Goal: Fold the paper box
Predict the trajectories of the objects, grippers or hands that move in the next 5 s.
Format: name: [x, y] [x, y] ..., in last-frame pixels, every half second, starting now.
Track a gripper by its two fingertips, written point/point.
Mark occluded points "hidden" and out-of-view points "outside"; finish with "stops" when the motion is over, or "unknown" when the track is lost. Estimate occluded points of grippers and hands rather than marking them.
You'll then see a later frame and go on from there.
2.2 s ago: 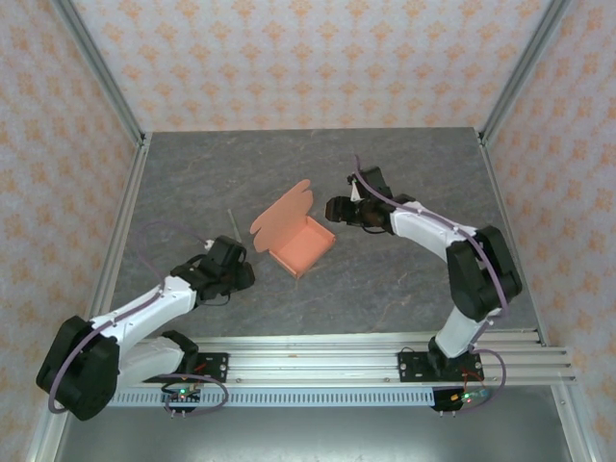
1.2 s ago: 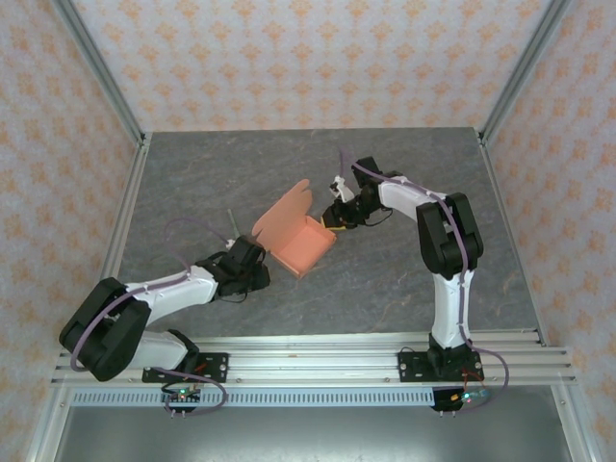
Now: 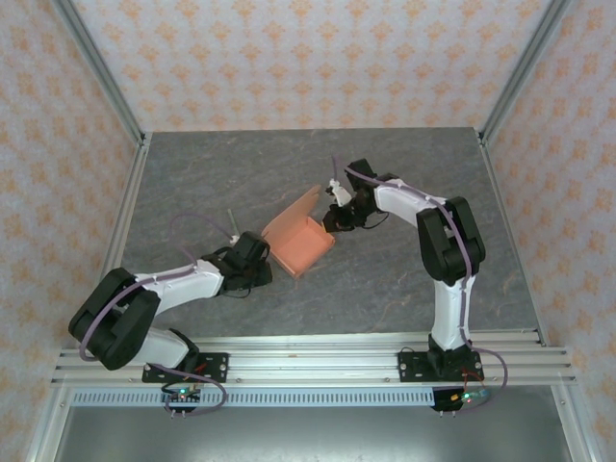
orange paper box: [297, 234] [296, 234] [299, 234] [299, 235] [302, 235] [315, 225] [328, 216] stops
thin grey-green stick: [234, 225] [234, 225] [234, 225] [234, 225] [234, 225] [234, 225] [234, 225] [234, 225] [234, 225] [239, 222] [262, 207]
robot's left gripper: [262, 274]/[267, 273] [264, 272]/[268, 271] [264, 269]/[269, 268] [265, 266]/[270, 266] [267, 265]/[271, 265] [267, 264]/[271, 264] [260, 260]/[265, 259] [219, 232]/[232, 227] [227, 225]/[238, 222] [232, 225]/[235, 225] [278, 216]/[281, 217]
robot's right gripper: [325, 231]/[327, 231] [325, 232]/[326, 232] [328, 233]/[332, 232] [325, 232]/[335, 229] [328, 235]/[332, 234] [341, 235]/[344, 234] [355, 234]/[361, 233] [344, 220]/[367, 219] [346, 219]/[368, 217] [347, 218]/[370, 216] [377, 206]/[401, 208]

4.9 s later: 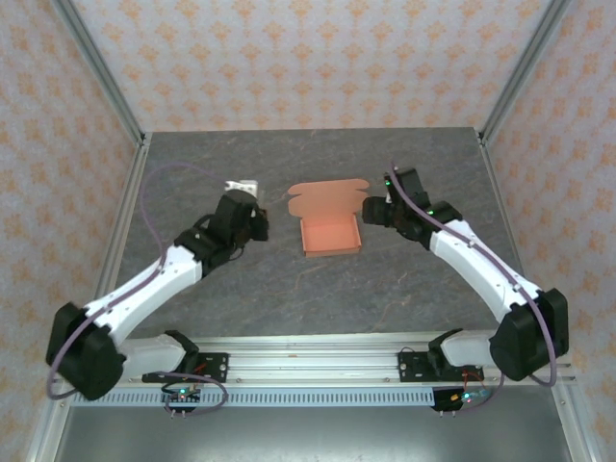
thin grey-green stick: [262, 207] hidden hidden [326, 238] [326, 238] [326, 238] [326, 238] [326, 238] [323, 233] [325, 229] [327, 226]
robot's left gripper: [257, 213]/[260, 213] [333, 230]/[335, 233] [328, 236]/[329, 239] [317, 218]/[325, 231] [254, 213]/[276, 221] [266, 209]/[287, 218] [274, 204]/[293, 213] [284, 198]/[297, 205] [288, 197]/[295, 201] [289, 198]/[295, 200] [290, 194]/[298, 197]
robot's right gripper: [369, 209]/[394, 210] [389, 218]/[412, 223] [391, 218]/[415, 222] [378, 208]/[400, 210] [361, 206]/[378, 197] [355, 202]/[368, 189] [352, 200]/[361, 188] [353, 199]/[358, 192] [356, 197]/[357, 195] [354, 192]/[355, 191] [355, 190]/[356, 190]

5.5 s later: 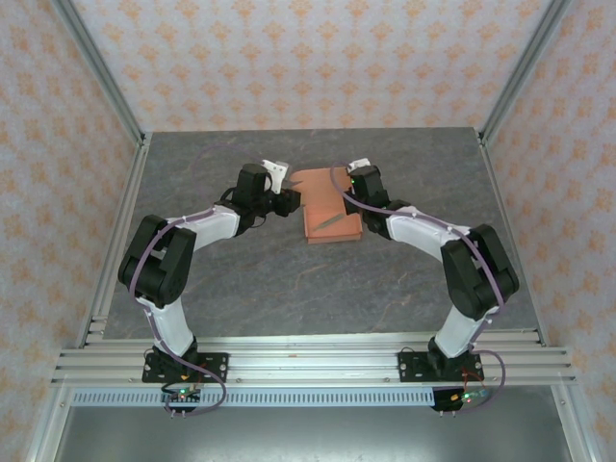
orange paper box: [328, 203] [326, 203] [323, 202] [324, 202] [326, 202] [327, 203] [328, 205] [332, 207] [330, 211] [328, 214] [328, 218]
robot's left gripper: [292, 193]/[300, 196] [289, 193]/[301, 197] [277, 188]/[295, 195] [290, 190]/[297, 193] [294, 190]/[297, 192] [299, 195]/[303, 196] [305, 197]/[309, 198] [306, 201]/[308, 201] [306, 205]/[307, 206] [302, 208]/[303, 208] [302, 212]/[303, 212]
robot's right gripper: [356, 190]/[356, 190] [354, 190]/[354, 190] [351, 190]/[351, 190] [352, 191]/[352, 191] [354, 190]/[354, 190] [354, 192]/[354, 192] [355, 193]/[355, 193] [357, 193]/[357, 193] [356, 195]/[356, 195] [354, 199]/[354, 199] [354, 204]/[354, 204]

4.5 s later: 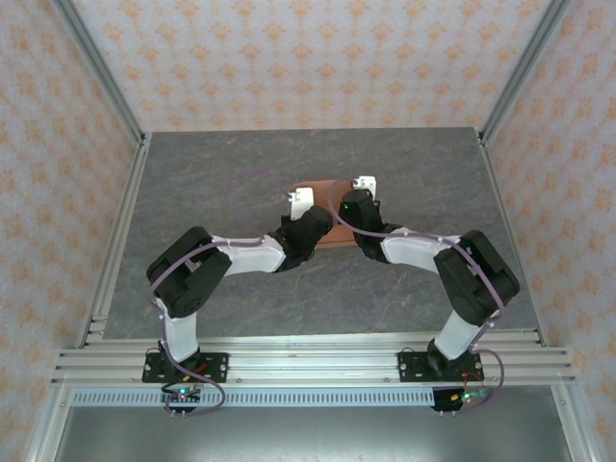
orange paper box: [328, 214] [328, 218] [328, 223] [329, 228] [329, 231] [330, 235] [326, 237] [327, 232] [323, 229] stops
robot's left gripper: [302, 208]/[303, 208] [302, 212]/[303, 212] [301, 219]/[302, 219] [301, 222]/[302, 222] [300, 225]/[301, 225] [296, 228]/[299, 228] [293, 232]/[297, 231] [289, 230]/[300, 229] [276, 228]/[290, 227] [269, 213]/[288, 217] [285, 212]/[297, 216]
robot's right gripper: [354, 199]/[354, 199] [354, 204]/[354, 204] [354, 209]/[354, 209] [354, 214]/[354, 214] [353, 218]/[353, 218] [351, 220]/[351, 220] [351, 223]/[351, 223] [353, 222]/[353, 222] [351, 219]/[351, 219] stops

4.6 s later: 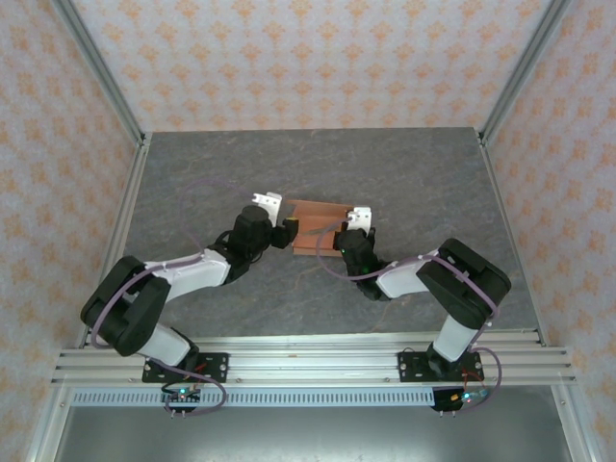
robot's left gripper: [275, 214]/[294, 219] [287, 211]/[296, 215] [297, 212]/[297, 212] [300, 218]/[300, 218] [301, 225]/[301, 225] [301, 231]/[301, 231] [299, 235]/[301, 234] [292, 238]/[300, 238] [272, 229]/[284, 229] [254, 205]/[270, 204] [290, 179]/[304, 180]

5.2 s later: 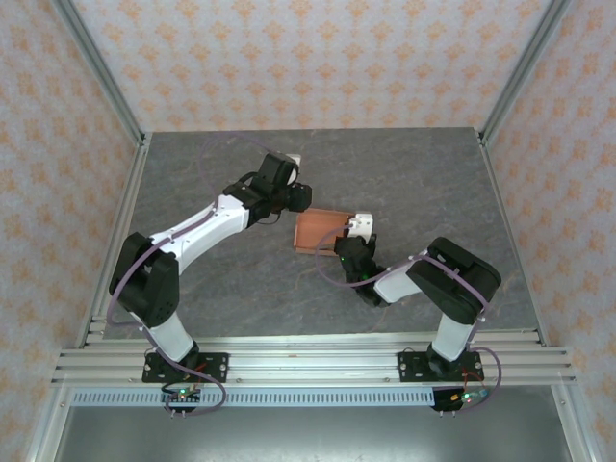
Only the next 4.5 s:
robot's left gripper: [295, 193]/[307, 194] [297, 206]/[307, 207] [301, 215]/[310, 217] [299, 220]/[309, 222] [298, 225]/[307, 228] [294, 222]/[304, 226] [257, 239]/[276, 242] [289, 256]/[308, 274] [303, 246]/[320, 265] [311, 243]/[326, 259]
robot's right gripper: [353, 222]/[353, 222] [352, 221]/[352, 221] [353, 223]/[353, 223] [353, 230]/[359, 230] [351, 234]/[360, 233] [352, 235]/[361, 234] [355, 244]/[367, 243] [349, 250]/[361, 250] [344, 250]/[354, 250] [346, 251]/[351, 252]

